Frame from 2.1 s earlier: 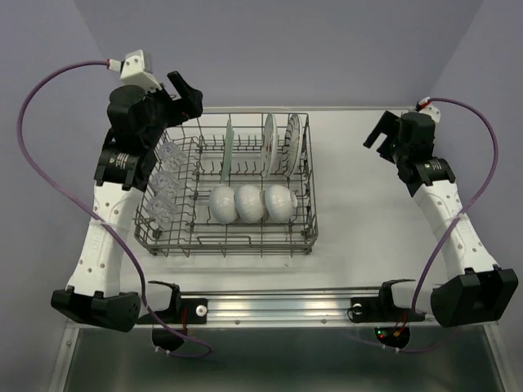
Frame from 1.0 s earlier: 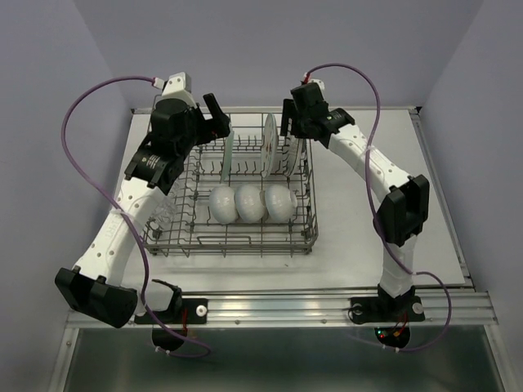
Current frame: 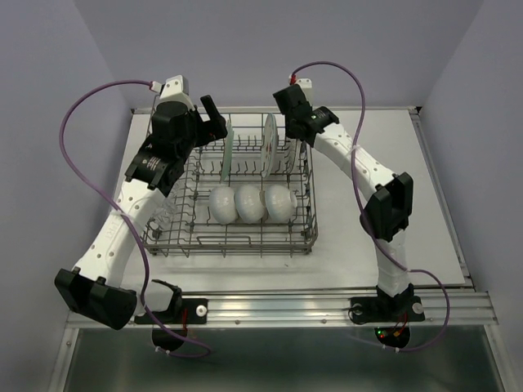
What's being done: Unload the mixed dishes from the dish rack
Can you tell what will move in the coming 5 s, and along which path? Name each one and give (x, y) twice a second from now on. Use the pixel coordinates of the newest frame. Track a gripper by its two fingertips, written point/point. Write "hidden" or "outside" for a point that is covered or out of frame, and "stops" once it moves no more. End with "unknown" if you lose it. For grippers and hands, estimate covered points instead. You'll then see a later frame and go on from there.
white plate with dark stripes: (293, 145) (313, 146) (337, 146) (361, 146) (354, 143) (351, 149) stops
robot's left gripper: (195, 127)/(224, 119) (195, 127)/(224, 120) (197, 127)/(226, 121) (204, 122)/(233, 118) (203, 127)/(232, 122) (200, 131)/(229, 125) (198, 132)/(227, 125) (195, 132)/(224, 124) (195, 139)/(223, 131) stops
robot's right gripper: (296, 128)/(301, 128) (294, 106)/(298, 106) (386, 90)/(390, 93) (383, 141)/(385, 144) (363, 144)/(365, 146) (362, 144)/(369, 152) (373, 140)/(390, 156) (295, 103)/(323, 108) (261, 129)/(288, 129) (271, 134)/(278, 134) (272, 134)/(278, 133)

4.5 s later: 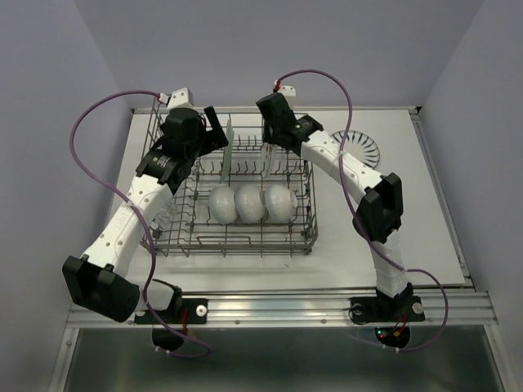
white plate with watermelon pattern: (269, 145) (268, 145) (267, 144) (265, 142) (265, 131) (264, 120) (358, 92) (361, 130) (355, 142) (356, 145) (355, 153)
robot's right gripper: (270, 134)/(278, 134) (272, 134)/(278, 134) (272, 129)/(276, 129) (270, 124)/(274, 123) (264, 119)/(268, 118) (265, 97)/(269, 96) (396, 77)/(399, 78) (389, 132)/(390, 133) (373, 134)/(375, 136) (373, 139)/(376, 142) (372, 143)/(383, 153)

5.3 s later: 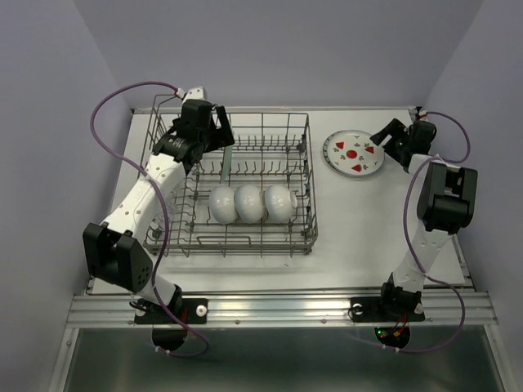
green plate with flower: (227, 151) (227, 151) (227, 151) (227, 151) (227, 151) (227, 151) (225, 150) (222, 149) (217, 142) hidden hidden
robot's left gripper: (201, 143)/(229, 136) (202, 142)/(230, 135) (204, 142)/(232, 136) (206, 142)/(233, 136) (207, 143)/(234, 137) (217, 146)/(237, 143) (225, 143)/(231, 142) (221, 141)/(224, 140) (216, 132)/(220, 132) (245, 106)/(249, 108) (280, 157)/(281, 161)
robot's right gripper: (370, 137)/(383, 148) (359, 139)/(375, 149) (368, 138)/(387, 147) (362, 143)/(381, 152) (360, 146)/(379, 156) (380, 126)/(401, 141) (370, 133)/(390, 148) (367, 132)/(388, 147) (364, 133)/(384, 148) (358, 123)/(377, 138) (330, 98)/(339, 116)

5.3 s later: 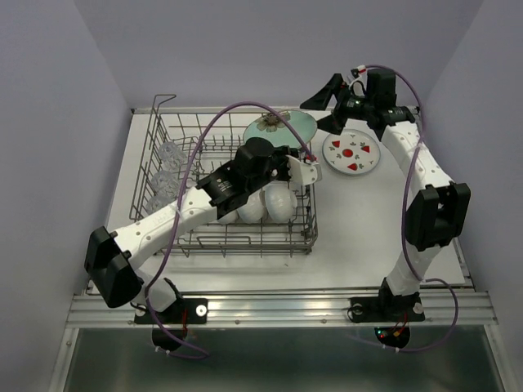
green plate with flower: (280, 131) (277, 126) (278, 124) (321, 110) (364, 127) (356, 144) (354, 151) stops
robot's left gripper: (286, 146)/(287, 151) (285, 143)/(286, 148) (280, 121)/(288, 151) (259, 89)/(286, 116) (211, 92)/(241, 89) (205, 125)/(232, 117) (191, 137)/(218, 127) (186, 139)/(214, 129) (168, 137)/(198, 125) (135, 135)/(165, 122) (141, 150)/(169, 139)
robot's right gripper: (301, 106)/(312, 124) (293, 123)/(294, 124) (294, 120)/(295, 122) (337, 110)/(337, 112) (379, 127)/(380, 129) (372, 144)/(373, 146) (368, 152)/(369, 154) (367, 150)/(373, 158) (365, 143)/(381, 155) (361, 142)/(380, 153) (359, 127)/(384, 137)

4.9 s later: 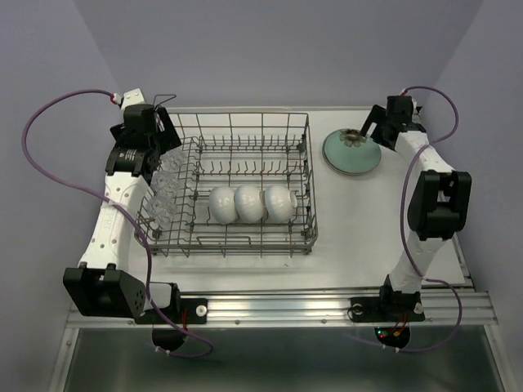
white bowl: (280, 203) (280, 203) (280, 203) (280, 203) (280, 203) (280, 203) (279, 202) hidden hidden (278, 165) (274, 144)
robot's left gripper: (140, 148)/(169, 137) (137, 153)/(164, 143) (141, 151)/(154, 146) (142, 149)/(148, 148) (142, 149)/(148, 147) (142, 149)/(148, 147) (143, 149)/(148, 147) (143, 149)/(148, 147) (139, 150)/(156, 145) (141, 129)/(172, 121) (211, 123)/(237, 128)
robot's right gripper: (364, 134)/(388, 145) (297, 129)/(326, 128) (263, 186)/(291, 176) (266, 197)/(294, 186) (265, 197)/(293, 190) (269, 203)/(293, 198) (267, 202)/(291, 198) (267, 190)/(291, 185) (261, 177)/(288, 173) (269, 154)/(292, 156) (275, 135)/(283, 143)

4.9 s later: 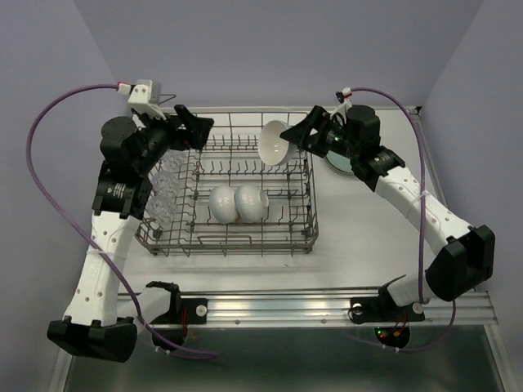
white bowl: (277, 143) (264, 148) (269, 146) (310, 135) (350, 168) (363, 198) (365, 222) (365, 231) stops
robot's left gripper: (186, 117)/(214, 119) (238, 138)/(261, 142) (257, 141)/(259, 141) (286, 121)/(288, 122) (348, 163)/(350, 164) (362, 198)/(363, 200) (358, 218)/(360, 221) (353, 216)/(364, 230) (356, 199)/(374, 220) (267, 119)/(299, 126) (130, 152)/(160, 137)
robot's right gripper: (279, 136)/(291, 143) (273, 138)/(277, 145) (283, 135)/(286, 143) (377, 84)/(395, 103) (423, 78)/(445, 101) (401, 94)/(424, 115) (399, 96)/(421, 116) (398, 96)/(420, 116) (396, 96)/(419, 116) (371, 99)/(394, 112) (277, 154)/(304, 152)

